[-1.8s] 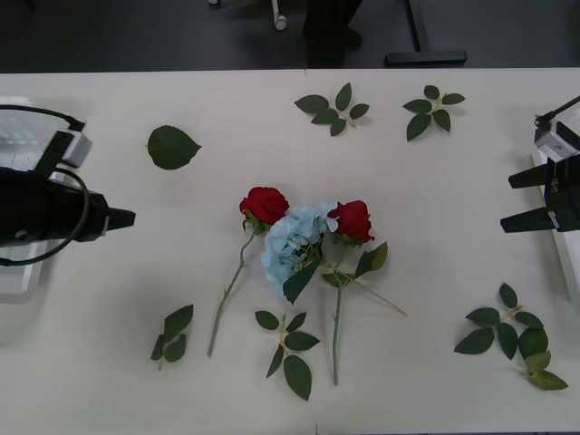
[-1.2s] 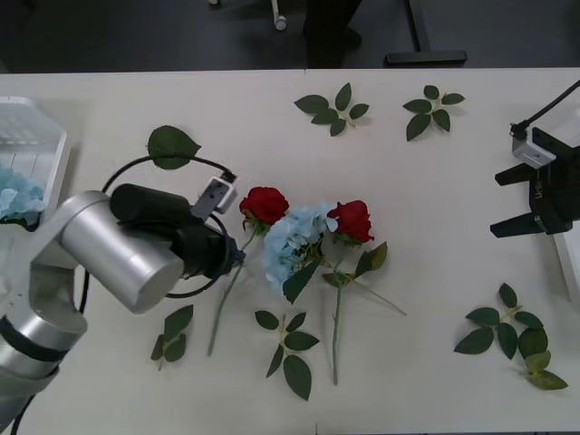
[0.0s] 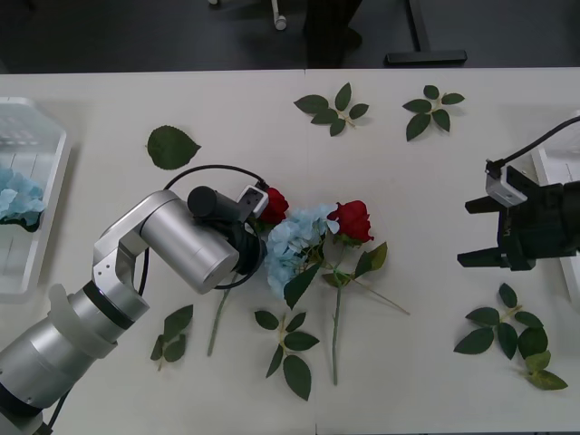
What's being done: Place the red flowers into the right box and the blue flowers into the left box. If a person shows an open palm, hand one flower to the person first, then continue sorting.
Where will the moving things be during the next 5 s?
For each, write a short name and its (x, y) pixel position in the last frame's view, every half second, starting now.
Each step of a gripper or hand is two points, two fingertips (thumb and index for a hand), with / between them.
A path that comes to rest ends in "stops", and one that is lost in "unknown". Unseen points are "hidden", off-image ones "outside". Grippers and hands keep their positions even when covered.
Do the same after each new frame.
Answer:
red rose with bare stem: (246, 258) (235, 247) (217, 172) (257, 101) (312, 83) (334, 68) (334, 57) (328, 50) (325, 47) stops
robot's left gripper: (253, 249)/(238, 241) (240, 235)/(239, 235) (216, 168)/(216, 168) (267, 100)/(267, 99) (326, 57)/(326, 57) (345, 50)/(344, 50) (335, 42)/(335, 42) (328, 38)/(328, 38) (325, 35)/(324, 35) stops
robot's right gripper: (460, 256)/(466, 210) (406, 269)/(416, 230) (367, 276)/(378, 238) (342, 285)/(360, 253) (339, 276)/(358, 247) (426, 218)/(428, 194) (477, 170)/(463, 146) (460, 195)/(444, 161) (417, 195)/(412, 172) (403, 187)/(403, 186) (403, 189)/(403, 184)

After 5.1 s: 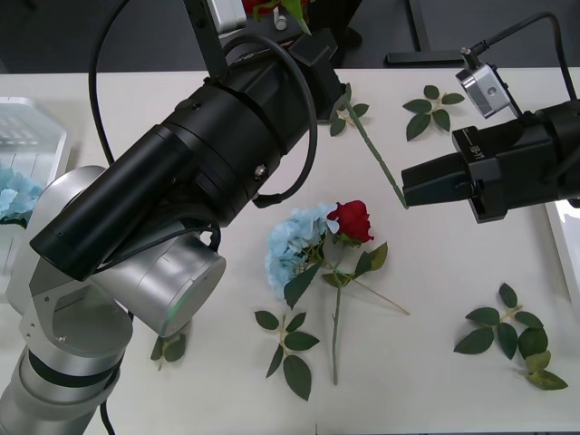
red rose with bare stem: (324, 46) (324, 46) (322, 45) (322, 45) (322, 43) (337, 48) (418, 72) (522, 101) hidden hidden hidden
robot's left gripper: (325, 34)/(324, 34) (324, 33)/(323, 33) (323, 32)/(322, 33) (322, 32)/(321, 32) (328, 29)/(313, 34) (353, 17)/(286, 39) (353, 16)/(286, 38) (332, 121)/(273, 134) (254, 193)/(204, 172) (196, 229)/(169, 194) (171, 251)/(158, 206)
robot's right gripper: (404, 192)/(403, 180) (400, 189)/(401, 154) (371, 197)/(372, 164) (368, 177)/(369, 175) (369, 176)/(369, 176) (376, 173)/(376, 173) (457, 170)/(457, 170) (573, 198)/(573, 198) outside outside outside

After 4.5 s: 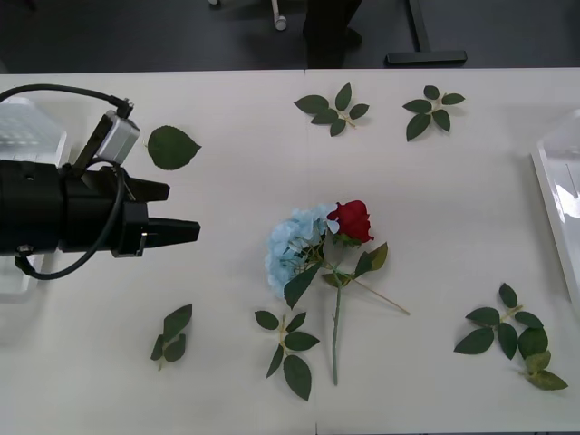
robot's left gripper: (196, 229)/(169, 194) (171, 251)/(158, 206) (170, 260)/(160, 222) stops
robot's right gripper: outside outside outside (512, 171)/(541, 164) (446, 193)/(466, 178) (400, 218)/(412, 181) (366, 206)/(376, 159) (347, 236)/(349, 188) (382, 275)/(395, 227) (375, 294)/(402, 258) (331, 288)/(361, 256)

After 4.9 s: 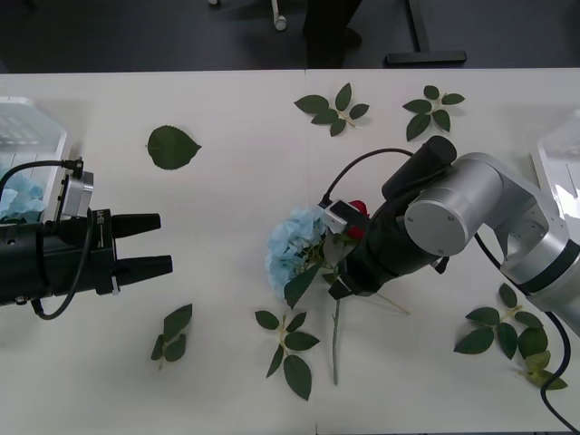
red rose with leafy stem: (348, 274) (348, 273) (357, 262) (362, 237) (406, 232) (449, 226) (467, 224) stops
blue hydrangea: (316, 256) (316, 256) (323, 251) (329, 223) (375, 218) (420, 212) (439, 210) (439, 210) (438, 209) stops
robot's right gripper: (334, 291)/(364, 259) (326, 280)/(356, 249) (339, 267)/(346, 260) (343, 243)/(344, 243) (422, 205)/(423, 205) (450, 234)/(475, 223) (439, 232)/(471, 210) (457, 225)/(474, 213) (432, 227)/(457, 208) (441, 216)/(445, 213) (430, 219)/(455, 199)

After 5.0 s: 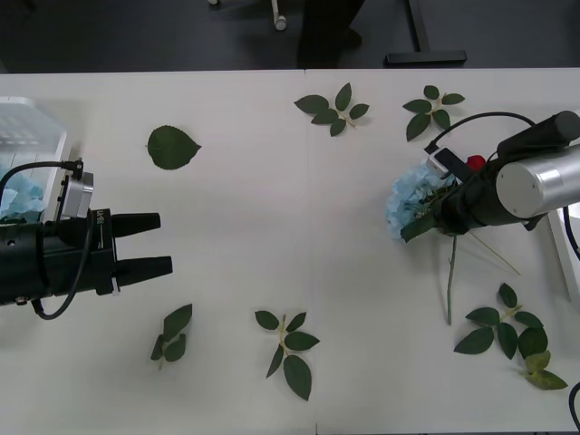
blue hydrangea: (434, 208) (431, 207) (431, 205) (422, 153) (413, 23) (359, 4) hidden hidden hidden (332, 11) hidden
human hand: outside outside (251, 54)/(276, 96) (231, 91)/(265, 138) (227, 101)/(260, 145) (256, 78)/(295, 112) outside outside outside outside outside
robot's right gripper: (430, 219)/(455, 199) (434, 217)/(445, 208) (445, 218)/(446, 218) (423, 176)/(424, 176) (410, 17)/(410, 17) outside outside outside outside (354, 63)/(373, 62) (387, 176)/(418, 193)

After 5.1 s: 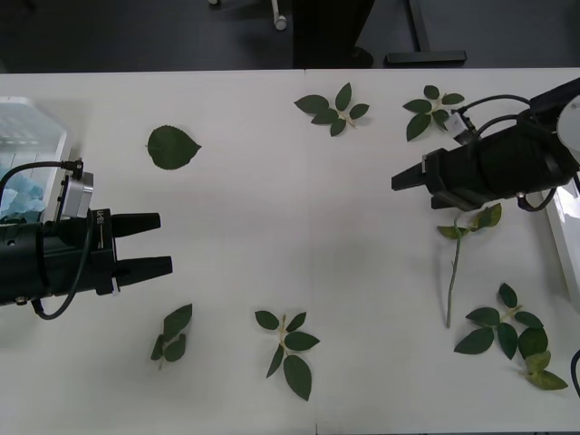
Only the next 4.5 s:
red rose with leafy stem: (466, 227) (466, 227) (466, 227) (462, 225) hidden hidden hidden hidden (572, 179) (572, 179)
robot's right gripper: (395, 184)/(429, 202) (428, 198)/(473, 216) (433, 218)/(480, 233) (438, 230)/(460, 237) (452, 228)/(454, 229) (569, 190)/(572, 190) outside outside outside (578, 187)/outside

